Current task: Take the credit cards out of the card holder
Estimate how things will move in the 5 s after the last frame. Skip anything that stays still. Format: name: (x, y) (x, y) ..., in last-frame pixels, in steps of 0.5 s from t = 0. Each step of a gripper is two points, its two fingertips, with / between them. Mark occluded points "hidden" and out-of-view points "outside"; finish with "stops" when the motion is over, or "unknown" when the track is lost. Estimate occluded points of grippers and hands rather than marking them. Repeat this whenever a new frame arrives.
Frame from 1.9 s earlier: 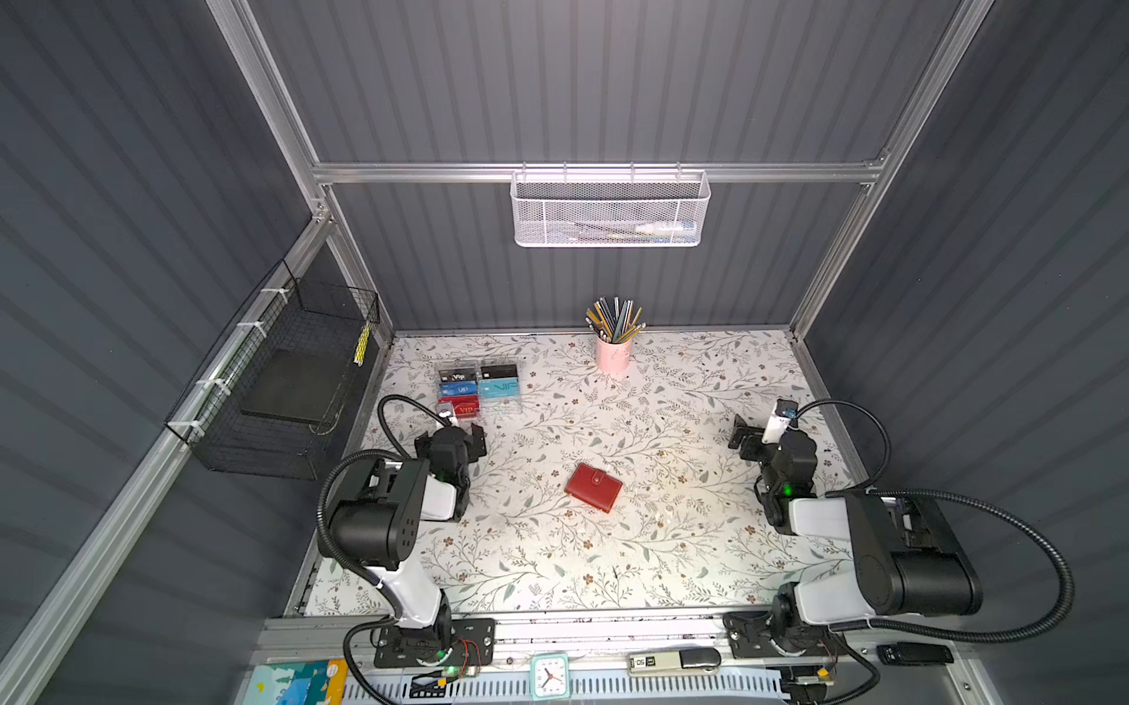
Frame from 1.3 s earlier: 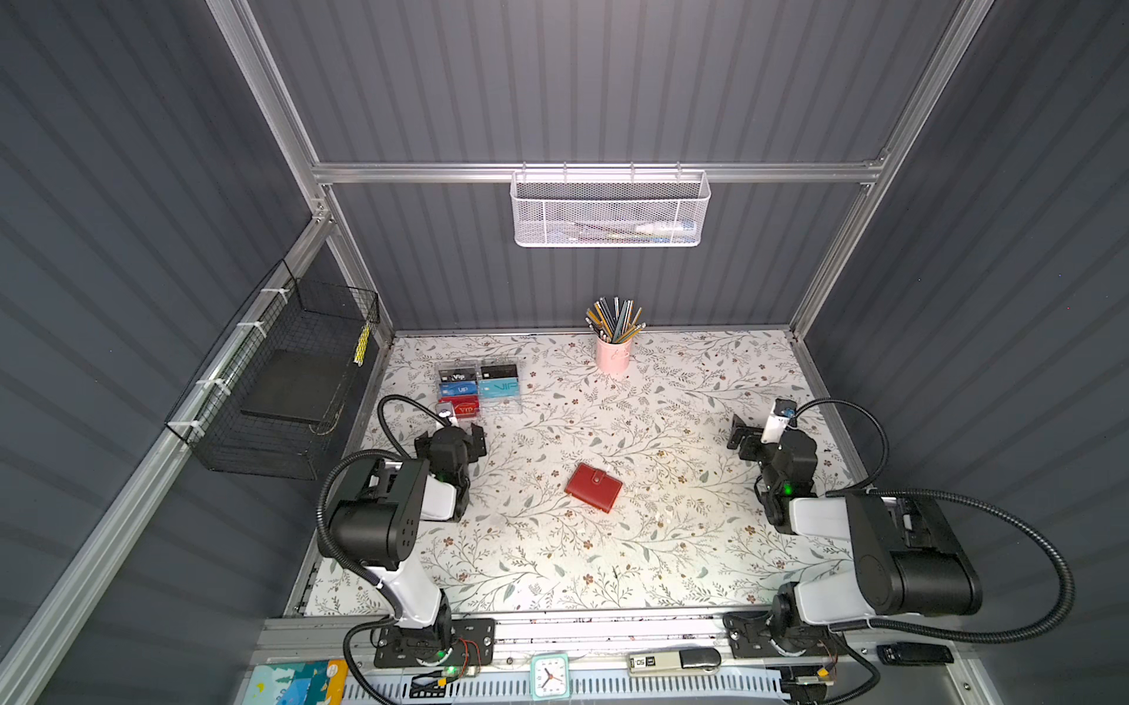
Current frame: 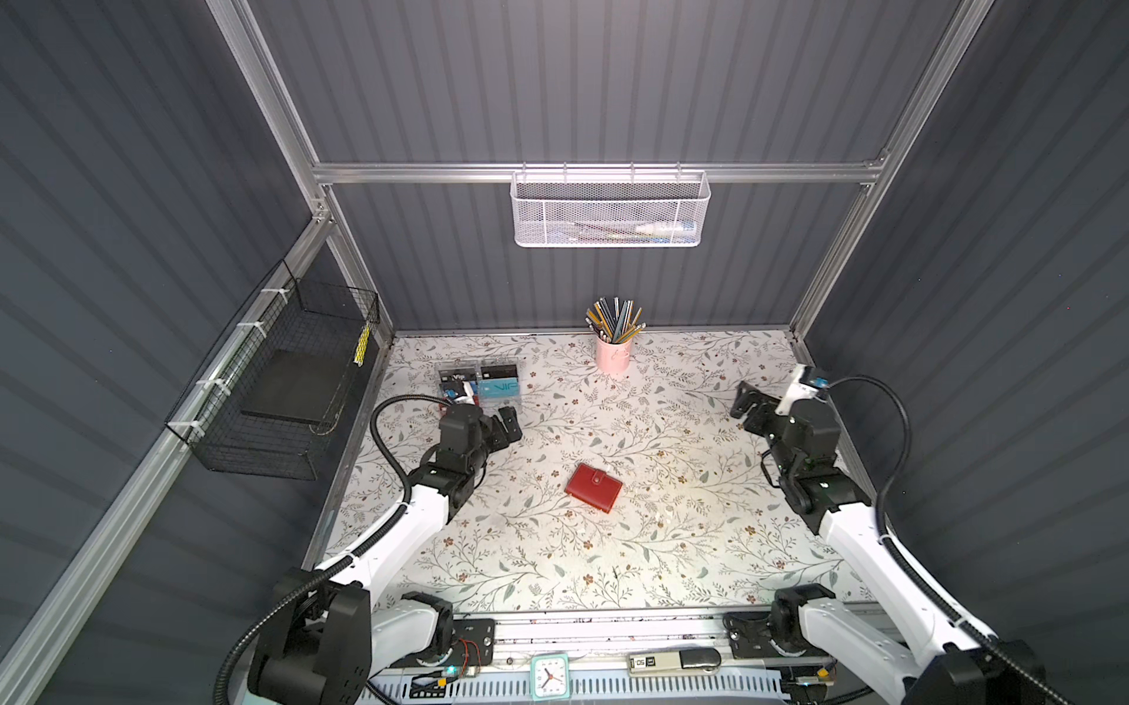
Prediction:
red card holder wallet: (595, 486) (595, 486) (596, 488) (601, 487) (602, 486) (600, 485) (603, 480) (626, 465) (633, 459) (622, 461) (613, 462)
robot's left gripper: (475, 425)/(515, 411) (531, 469)/(564, 454) (564, 485)/(590, 465) (571, 495)/(596, 470) (574, 491)/(599, 466) (540, 467)/(559, 439) (532, 471)/(553, 444) (546, 479)/(566, 453) (575, 470)/(596, 447) (571, 476)/(592, 452) (563, 477)/(585, 453)
robot's right gripper: (740, 384)/(784, 400) (630, 460)/(668, 445) (614, 481)/(649, 463) (614, 480)/(650, 462) (611, 488)/(648, 469) (599, 484)/(633, 460) (597, 468)/(633, 446) (630, 449)/(671, 441) (630, 443)/(669, 443) (620, 460)/(656, 463) (596, 476)/(632, 481)

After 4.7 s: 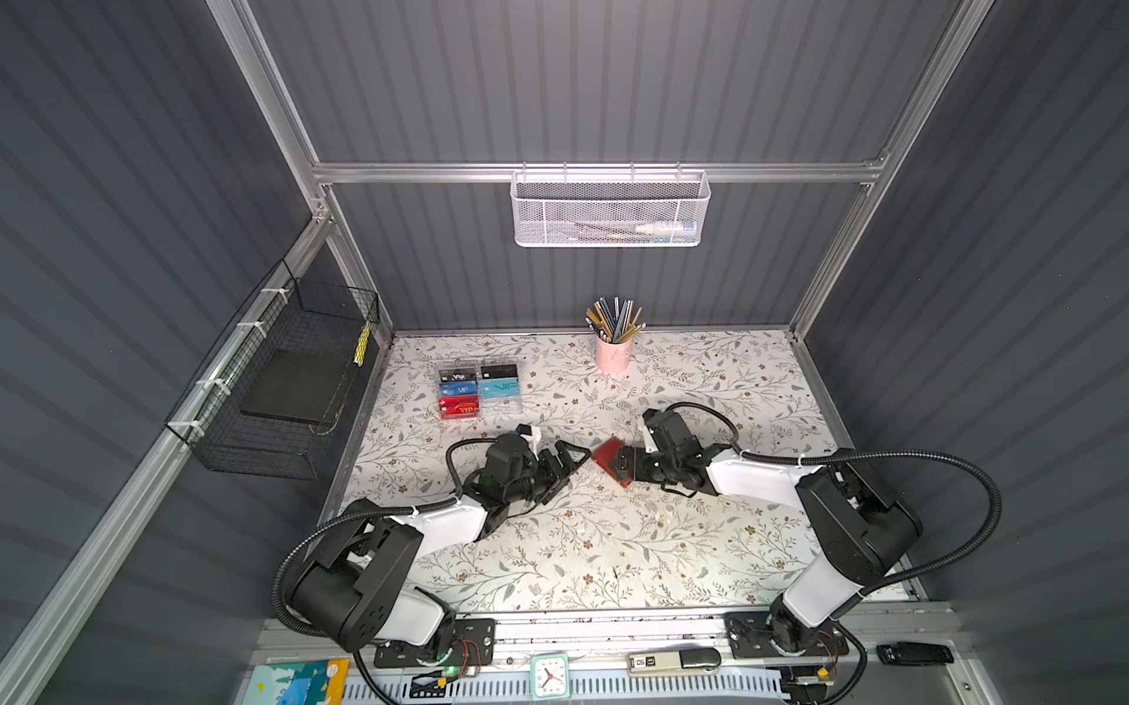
clear organizer with colored cards: (480, 390) (480, 390) (480, 390) (480, 390) (480, 390) (480, 390) (480, 390) (483, 390) (491, 390) (516, 390) (527, 392)
robot's left gripper: (570, 478)/(590, 454) (556, 476)/(578, 453) (546, 472)/(572, 449) (531, 465)/(557, 441) (478, 404)/(518, 386) (424, 395)/(463, 376) (429, 382)/(465, 363) (438, 375)/(472, 356) (449, 372)/(483, 354) (481, 372)/(514, 356) (492, 374)/(528, 359)
robot's right gripper: (609, 465)/(645, 469) (601, 471)/(637, 475) (597, 463)/(634, 464) (587, 473)/(624, 473) (578, 418)/(615, 415) (558, 406)/(592, 400) (558, 400)/(591, 394) (561, 398)/(592, 394) (565, 396)/(597, 393) (577, 395)/(608, 394) (574, 379)/(605, 380)

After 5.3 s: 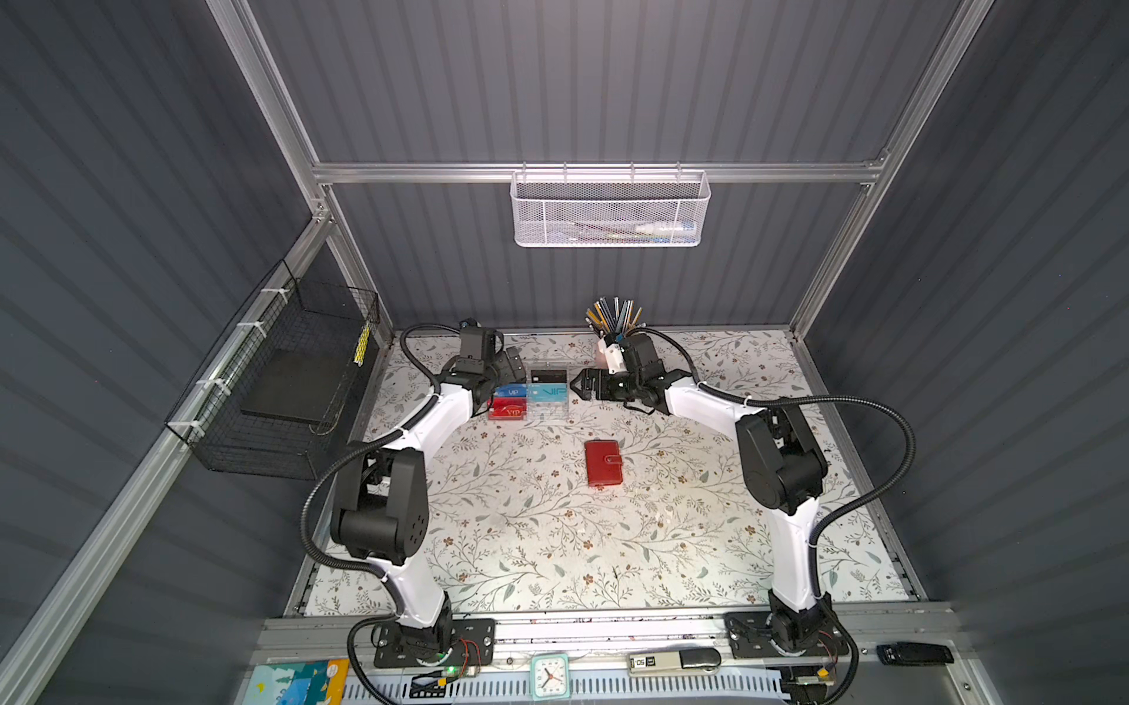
clear organizer with colored cards: (529, 393) (529, 393) (533, 393) (545, 398) (558, 404) stops
robot's left gripper: (476, 374)/(514, 360) (482, 379)/(518, 367) (497, 375)/(531, 365) (508, 379)/(539, 369) (524, 388)/(555, 377) (513, 398)/(547, 386) (491, 398)/(527, 384) (534, 452)/(565, 442) (555, 466)/(581, 452) (559, 469)/(584, 454) (566, 466)/(584, 453)
robot's right gripper: (569, 386)/(600, 387) (562, 386)/(590, 388) (557, 382)/(584, 386) (565, 392)/(593, 396) (576, 391)/(604, 396) (574, 385)/(600, 390) (580, 393)/(608, 397) (617, 453)/(650, 457) (608, 466)/(640, 469) (601, 460)/(622, 463) (596, 465)/(609, 467)

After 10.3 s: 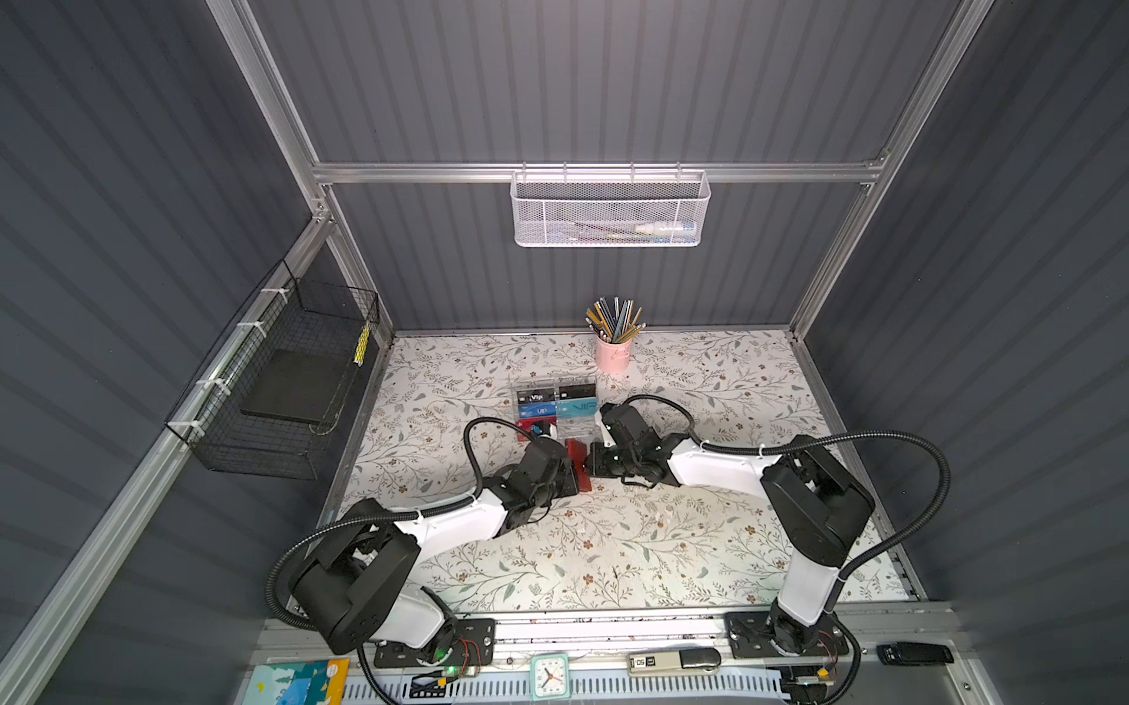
red card holder wallet: (575, 465) (581, 471) (589, 478) (596, 482) (597, 484) (598, 485) (598, 485) (598, 485) (600, 465) (609, 485) (607, 485)
robot's left gripper: (571, 471)/(574, 470) (572, 472)/(574, 471) (581, 483)/(583, 483) (581, 485)/(589, 484) (566, 487)/(585, 484) (558, 478)/(594, 473) (555, 488)/(593, 483) (554, 490)/(592, 485) stops
robot's right gripper: (586, 462)/(588, 462) (610, 472)/(611, 472) (622, 481)/(624, 481) (629, 478)/(630, 478) (636, 482)/(638, 482) (632, 481)/(642, 481) (616, 480)/(627, 480) (619, 481)/(621, 481) (620, 454)/(621, 454) (612, 466)/(614, 466) (636, 470)/(638, 470)

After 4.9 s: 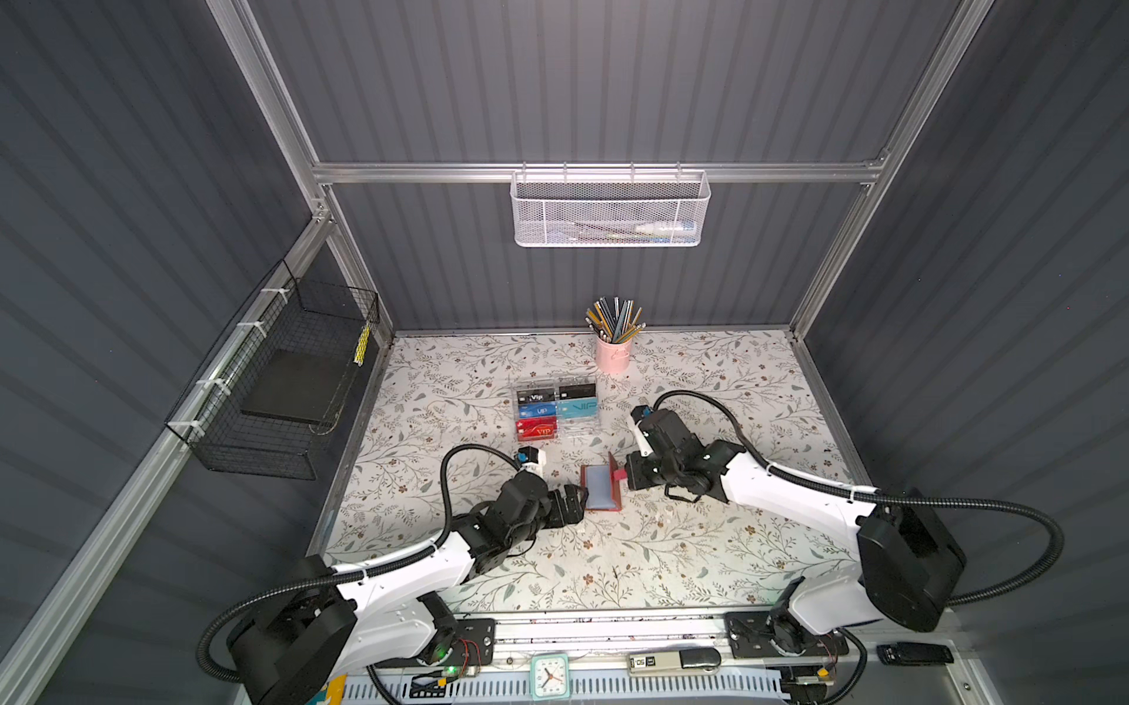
red card holder wallet: (603, 485) (621, 485) (623, 485) (626, 483) (623, 483) (619, 483) stops
robot's left gripper: (549, 497)/(587, 493) (575, 484)/(612, 478) (593, 482)/(628, 473) (606, 477)/(637, 464) (616, 473)/(643, 458) (622, 473)/(647, 457) (612, 477)/(636, 461) (587, 476)/(610, 457) stops
robot's right gripper: (627, 468)/(629, 468) (659, 480)/(662, 480) (656, 483)/(674, 483) (657, 482)/(671, 483) (654, 482)/(667, 484) (651, 481)/(669, 483) (647, 473)/(683, 478) (629, 475)/(663, 480) (616, 480)/(649, 485) (615, 474)/(647, 480) (615, 481)/(648, 490)

